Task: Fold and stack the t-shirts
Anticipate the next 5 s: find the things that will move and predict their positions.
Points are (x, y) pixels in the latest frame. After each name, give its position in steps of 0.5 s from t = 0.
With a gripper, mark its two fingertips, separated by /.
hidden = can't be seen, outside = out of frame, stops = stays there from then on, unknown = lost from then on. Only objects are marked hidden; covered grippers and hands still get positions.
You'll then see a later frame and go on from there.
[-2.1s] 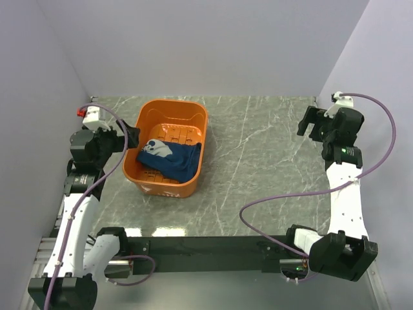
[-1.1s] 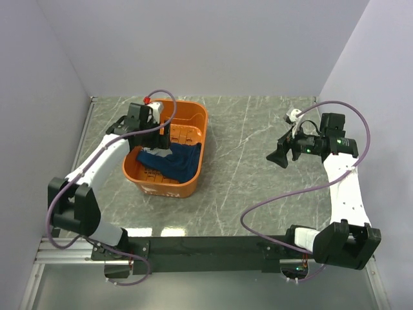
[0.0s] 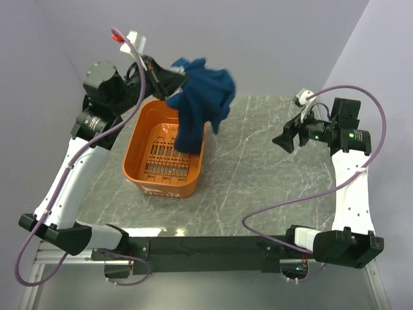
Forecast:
blue printed t-shirt: (200, 100) (237, 112) (251, 117) (244, 143) (235, 160) stops
orange plastic basket: (166, 149) (166, 149) (166, 149) (166, 149) (166, 149) (166, 149) (166, 149) (166, 149) (149, 146) (120, 136) (102, 125)
robot's left gripper: (188, 77)/(188, 77) (237, 62)/(237, 62) (254, 65)/(254, 65) (238, 115)/(245, 117) (199, 119)/(218, 125) (176, 135)/(195, 136) (185, 139)/(204, 139) (197, 144)/(209, 145) (193, 150)/(194, 150) (147, 131)/(149, 131) (137, 124)/(138, 124)
robot's right gripper: (273, 139)/(286, 124) (285, 123)/(303, 114) (290, 123)/(310, 116) (288, 131)/(306, 124) (270, 155)/(284, 147) (261, 161)/(274, 151) stops

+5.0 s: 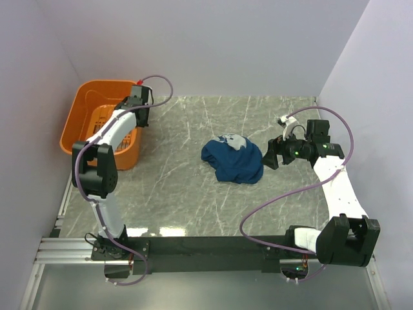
blue printed t-shirt: (235, 160) (235, 160) (235, 160) (235, 160) (239, 158) (243, 156) (245, 152) (241, 123) (231, 130) (231, 164) (234, 167)
robot's left gripper: (137, 124)/(138, 124) (127, 112)/(143, 114) (139, 112)/(158, 115) (177, 138)/(192, 141) (194, 150)/(206, 155) (208, 149)/(220, 156) (219, 150)/(221, 151) (207, 105)/(207, 105) (194, 118)/(194, 118) (177, 161)/(193, 171) (182, 161)/(199, 164)
robot's right gripper: (261, 161)/(274, 152) (260, 162)/(272, 152) (240, 176)/(248, 165) (244, 174)/(244, 174) (268, 133)/(268, 133) (269, 136)/(269, 136) (272, 135)/(272, 135) (287, 93)/(287, 93) (282, 113)/(282, 113) (276, 183)/(282, 171) (250, 132)/(260, 128)

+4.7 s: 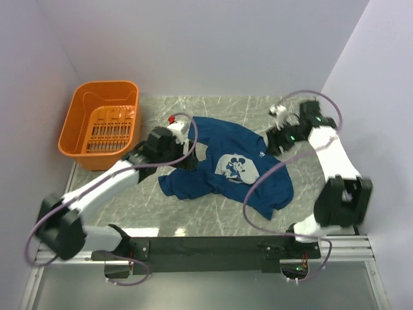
blue printed t-shirt: (234, 167) (234, 167) (234, 167) (234, 167) (234, 166) (248, 164) (254, 163) (254, 163) (251, 158) stops
robot's left gripper: (181, 156)/(198, 162) (174, 162)/(192, 164) (165, 169)/(184, 167) (164, 168)/(183, 167) (166, 169)/(184, 168) (169, 174)/(186, 172) (171, 171)/(186, 169) (172, 167)/(176, 166) (171, 132)/(171, 132) (162, 117)/(176, 114) (149, 127)/(166, 124)
robot's right gripper: (266, 153)/(274, 146) (249, 133)/(260, 130) (245, 135)/(256, 134) (248, 136)/(257, 135) (255, 137)/(255, 137) (291, 128)/(291, 128) (292, 136)/(292, 136) (290, 136)/(290, 136) (291, 134)/(291, 134) (284, 128)/(293, 128) (228, 153)/(234, 146)

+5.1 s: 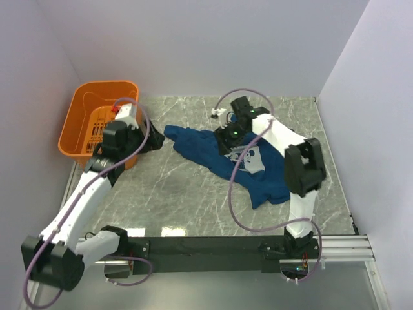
blue printed t-shirt: (249, 156) (249, 156) (246, 161) (245, 164) (245, 165) (245, 165) (246, 163) (245, 162) (245, 161) (237, 138) (237, 80)
robot's left gripper: (145, 140)/(164, 136) (137, 155)/(155, 148) (140, 160)/(158, 153) (157, 171)/(170, 164) (194, 176)/(205, 173) (199, 177)/(199, 177) (179, 175)/(179, 175) (169, 168)/(169, 168) (168, 168)/(168, 168) (170, 120)/(170, 120) (149, 43)/(149, 43)
robot's right gripper: (220, 155)/(227, 148) (215, 154)/(218, 151) (205, 188)/(205, 188) (227, 180)/(229, 170) (251, 169)/(260, 164) (262, 179)/(269, 173) (270, 206)/(271, 196) (266, 194)/(269, 186) (266, 196)/(269, 187) (274, 119)/(274, 119) (313, 62)/(313, 62)

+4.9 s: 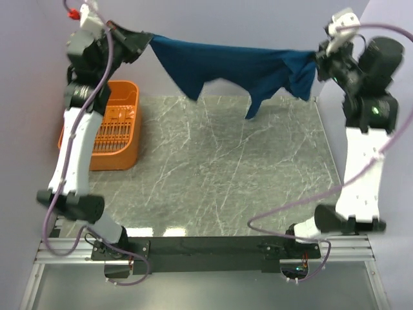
blue printed t-shirt: (237, 70) (240, 146) (236, 181) (236, 181) (236, 181) (236, 181) (236, 181) (236, 175) (233, 168) (229, 165) (229, 165)
robot's left gripper: (151, 36)/(151, 36) (160, 156)/(160, 156) (151, 190)/(157, 186) (152, 151)/(167, 145) (167, 131)/(180, 128) (168, 138)/(181, 135) (172, 138)/(182, 137) (177, 141)/(177, 141) (172, 124)/(172, 124) (172, 129)/(172, 129) (173, 129)/(173, 129)
robot's right gripper: (312, 53)/(312, 53) (278, 188)/(278, 188) (273, 202)/(276, 192) (268, 146)/(277, 142) (268, 121)/(277, 120) (268, 125)/(277, 125) (268, 126)/(274, 126) (271, 125)/(271, 125) (272, 113)/(272, 113) (269, 112)/(274, 111) (268, 104)/(279, 101)

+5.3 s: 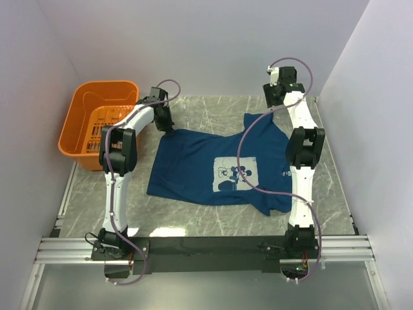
blue printed t-shirt: (229, 165) (229, 165) (229, 165) (230, 151) (232, 114) (236, 87) (251, 117) (239, 146) (222, 164) (221, 161) (219, 158)
robot's left gripper: (173, 131)/(173, 131) (175, 132)/(175, 132) (175, 133)/(175, 133) (174, 116)/(174, 116) (163, 82)/(163, 82) (123, 48)/(123, 48) (102, 54)/(102, 54) (147, 94)/(147, 94) (166, 112)/(166, 112) (167, 104)/(167, 104) (164, 101)/(164, 101)
robot's right gripper: (268, 105)/(278, 103) (268, 115)/(275, 113) (268, 114)/(268, 114) (274, 96)/(274, 96) (291, 56)/(291, 56) (363, 12)/(363, 12) outside (315, 63)/(315, 63) (275, 103)/(275, 103) (274, 97)/(274, 97) (273, 96)/(273, 96)

